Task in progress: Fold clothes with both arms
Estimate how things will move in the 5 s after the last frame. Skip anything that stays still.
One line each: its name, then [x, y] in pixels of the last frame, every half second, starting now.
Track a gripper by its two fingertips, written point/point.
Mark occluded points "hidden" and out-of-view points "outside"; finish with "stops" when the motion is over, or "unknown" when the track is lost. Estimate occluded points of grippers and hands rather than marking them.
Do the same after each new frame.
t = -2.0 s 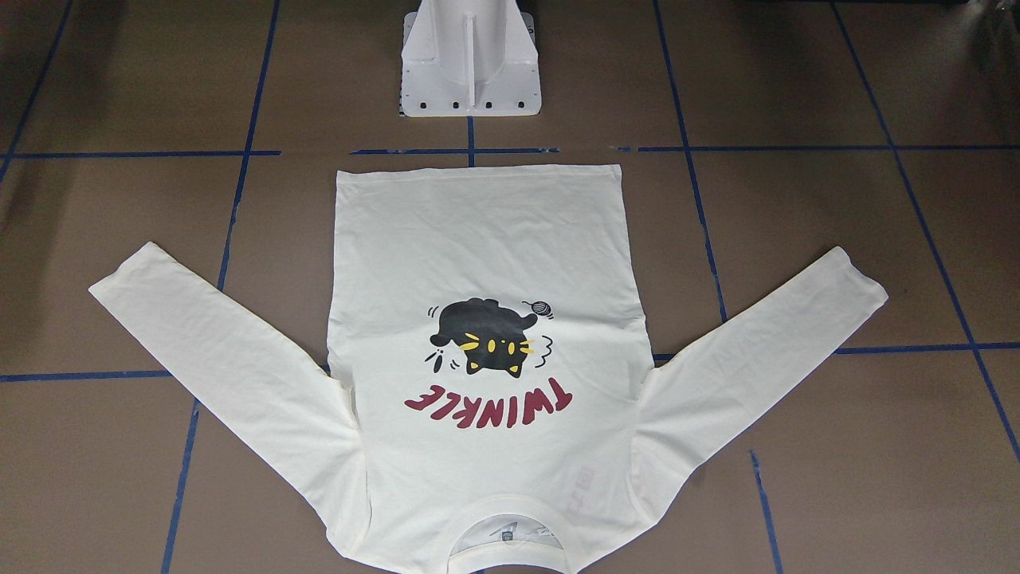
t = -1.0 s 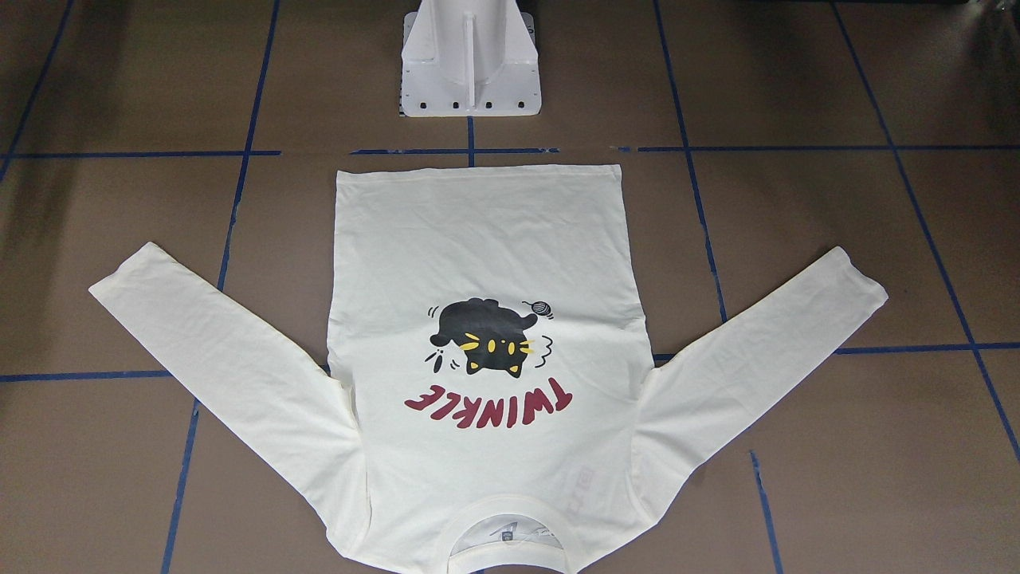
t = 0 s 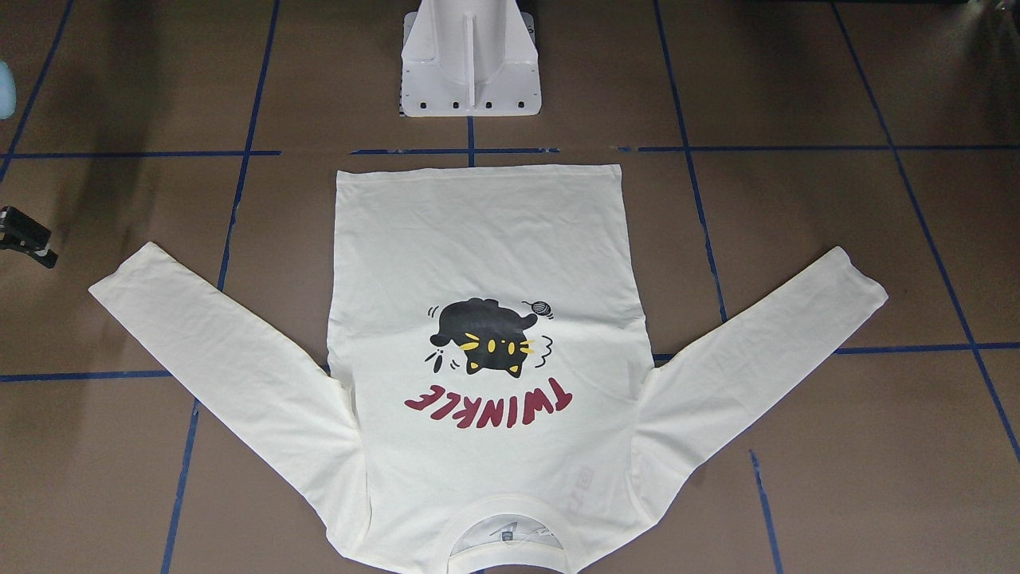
white long-sleeve shirt: [488, 373] [488, 373] [488, 373] [488, 373] [488, 373] [488, 373] [488, 373] [490, 373] [502, 375] [513, 376] [519, 375]
robot's right gripper: [42, 270]/outside [134, 249]/[76, 255] [152, 257]/[96, 261] [156, 264]/[99, 267] [154, 270]/[98, 272] [152, 271]/[114, 273] [133, 271]/[132, 271] [147, 280]/[146, 280] [238, 314]/[237, 314] [448, 370]/[446, 370] [613, 302]/[612, 303]

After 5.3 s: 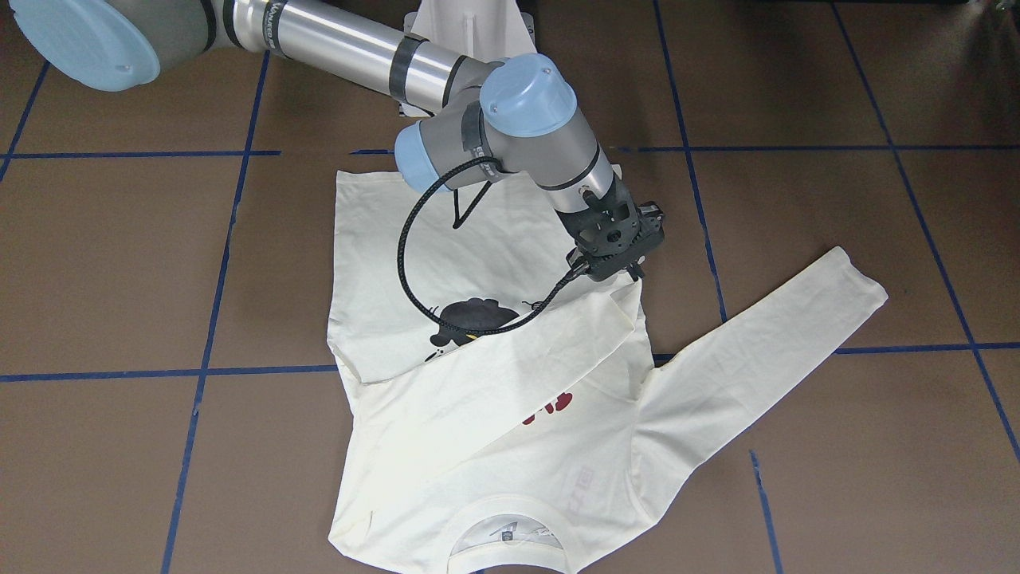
robot's left gripper: outside outside outside/[982, 287] [940, 261]/[890, 273] [895, 260]/[856, 276] [883, 264]/[844, 280] [880, 273]/[842, 289] [871, 280]/[848, 290] [858, 286]/[853, 288] [833, 292]/[832, 293] [764, 331]/[763, 332]
robot's right gripper: [640, 276]/[638, 277] [652, 279]/[617, 297] [587, 316]/[522, 326] [388, 349]/[320, 353] [231, 346]/[156, 357] [203, 344]/[128, 357] [203, 342]/[128, 355] [206, 341]/[131, 354] [207, 341]/[132, 354] [195, 339]/[119, 351] [131, 328]/[55, 335]

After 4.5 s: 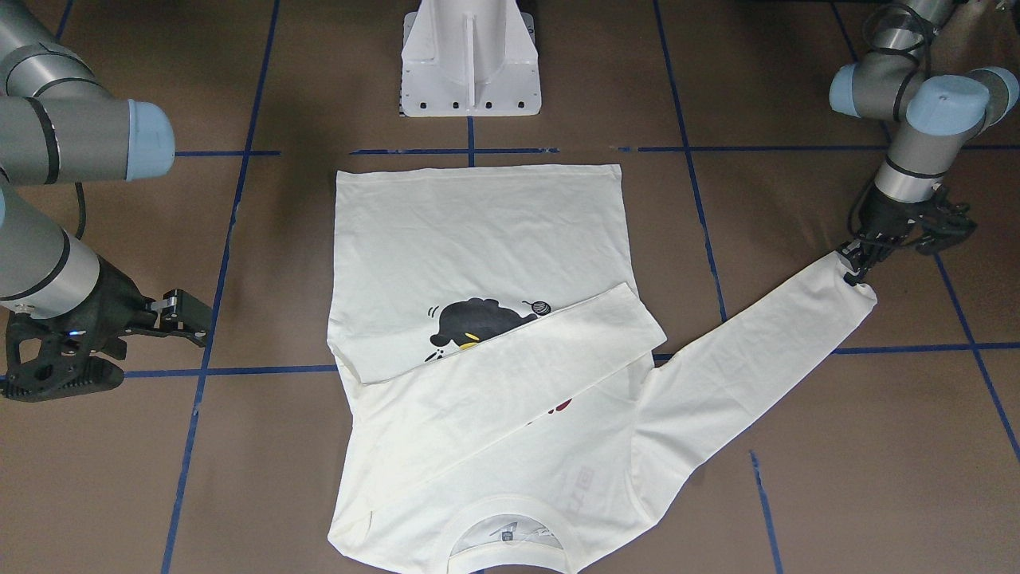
white long-sleeve shirt: [523, 375] [516, 376] [508, 378] [492, 375] stops
robot's left gripper: [835, 292]/[834, 292] [767, 330]/[766, 330] [630, 335]/[629, 335] [415, 322]/[414, 322] [353, 326]/[327, 331] [399, 297]/[338, 298] [506, 264]/[446, 260] [618, 235]/[559, 226] [638, 228]/[579, 220] [636, 226]/[577, 217] [632, 222]/[573, 212]
robot's right gripper: [195, 340]/[120, 351] [133, 329]/[57, 336] [81, 315]/[6, 319] [68, 310]/outside [71, 312]/outside [94, 300]/[22, 305] [247, 251]/[184, 252] [346, 208]/[293, 206] [370, 183]/[320, 179] [366, 184]/[316, 180] [363, 184]/[327, 180]

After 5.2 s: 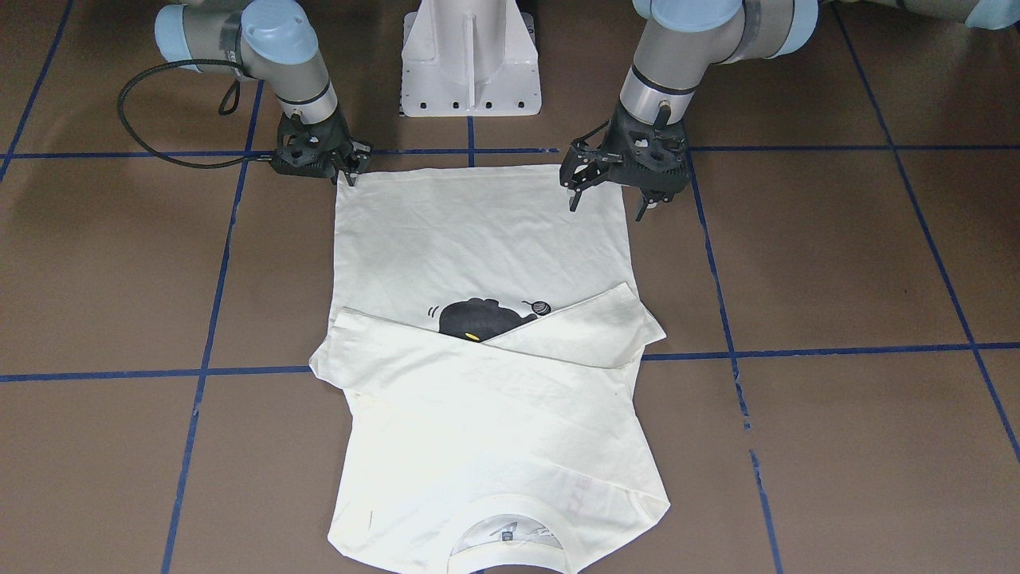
white long-sleeve shirt: [492, 375] [492, 375] [492, 375] [492, 375] [492, 375] [492, 375] [492, 375] [493, 374] [493, 367] [483, 327] [473, 287]
robot's left gripper: [632, 221]/[573, 212] [633, 223]/[574, 214] [642, 208]/[591, 210] [631, 183]/[590, 192] [624, 175]/[587, 183] [623, 175]/[591, 183] [625, 176]/[597, 183] [619, 178]/[603, 182] [610, 171]/[609, 171] [599, 139]/[598, 140] [572, 74]/[570, 74]
robot's right gripper: [358, 184]/[335, 182] [351, 181]/[350, 181] [356, 173]/[355, 173] [362, 171]/[361, 171] [364, 171]/[363, 171] [363, 173]/[362, 173] [363, 173]/[362, 173] [363, 174]/[361, 174] [362, 171]/[361, 171] [336, 135]/[335, 135] [329, 76]/[327, 77]

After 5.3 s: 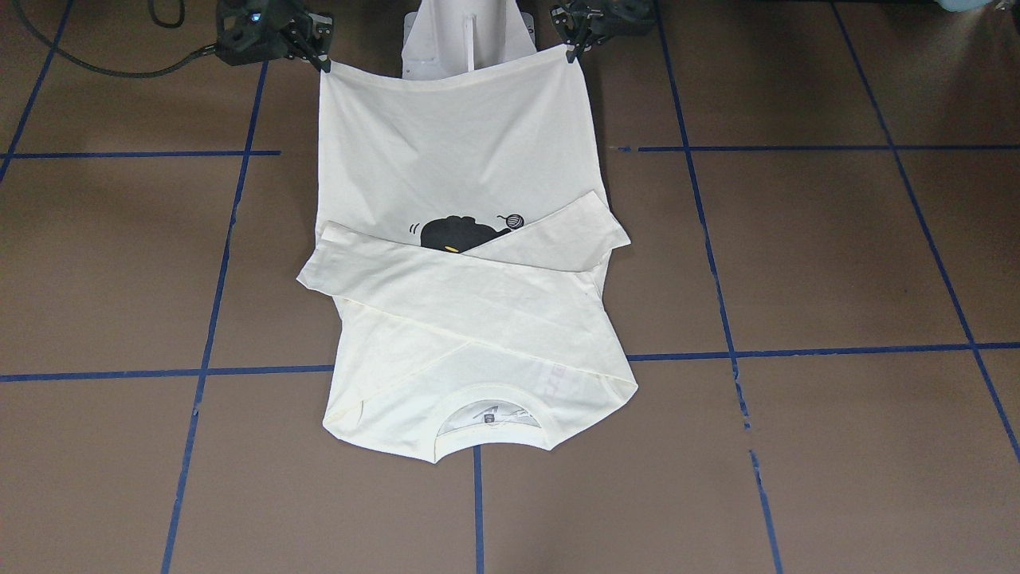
white long-sleeve shirt: [467, 263] [470, 287] [473, 310] [475, 329] [477, 338] [479, 346] stops
robot's left gripper: [569, 60]/[568, 60] [580, 91]/[579, 91] [596, 175]/[594, 175] [638, 251]/[637, 251] [653, 347]/[652, 347] [668, 376]/[666, 376] [659, 381]/[658, 382] [666, 379]/[642, 384] [689, 374]/[635, 383] [686, 363]/[631, 371] [684, 360]/[629, 367]
robot's right gripper: [329, 71]/[328, 71] [326, 127]/[325, 127] [318, 215]/[317, 215] [305, 284]/[304, 284] [328, 370]/[327, 370] [317, 430]/[316, 430] [315, 441]/[314, 440] [340, 432]/[320, 427] [352, 398]/[295, 391] [356, 303]/[303, 304] [356, 295]/[314, 297]

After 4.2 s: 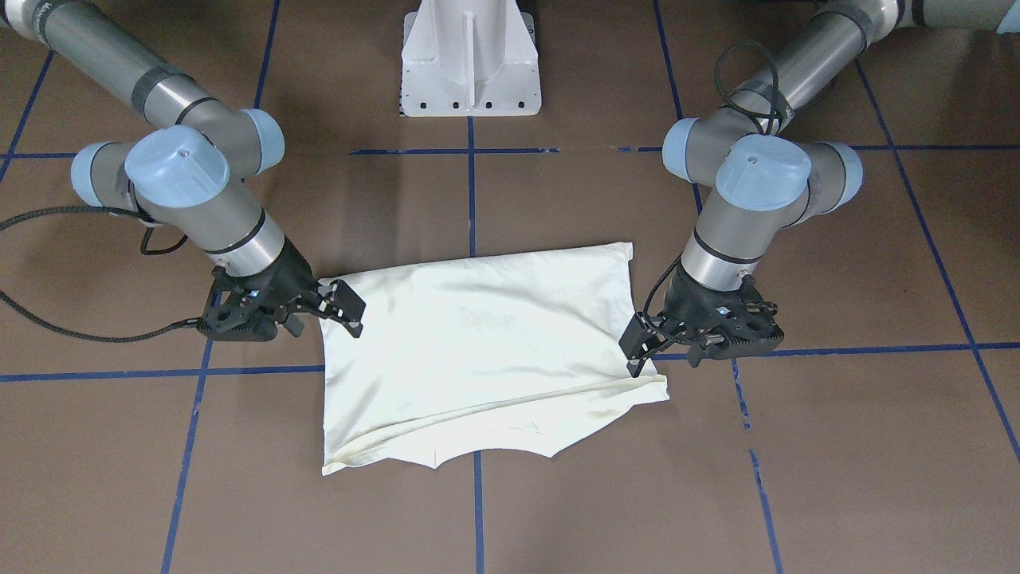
white long-sleeve shirt: [481, 354] [481, 354] [481, 354] [445, 314] [402, 265] [375, 234] [375, 235] [375, 236] [376, 237] [389, 251] [430, 294]
robot's left gripper: [688, 369]/[633, 378] [685, 361]/[630, 369] [684, 359]/[628, 367] [679, 356]/[623, 362] [670, 349]/[614, 353] [650, 331]/[596, 336] [581, 259]/[537, 271] [555, 232]/[522, 243] [534, 229]/[519, 235] [545, 254]/[543, 254] [593, 360]/[591, 361]
robot's right gripper: [359, 347]/[304, 346] [357, 294]/[307, 295] [343, 300]/[327, 301] [328, 285]/[325, 285] [305, 155]/[302, 156] [328, 94]/[306, 98] [340, 126]/[293, 140] [330, 144]/[282, 158] [326, 153]/[278, 166] [324, 159]/[275, 172] [319, 163]/[270, 175]

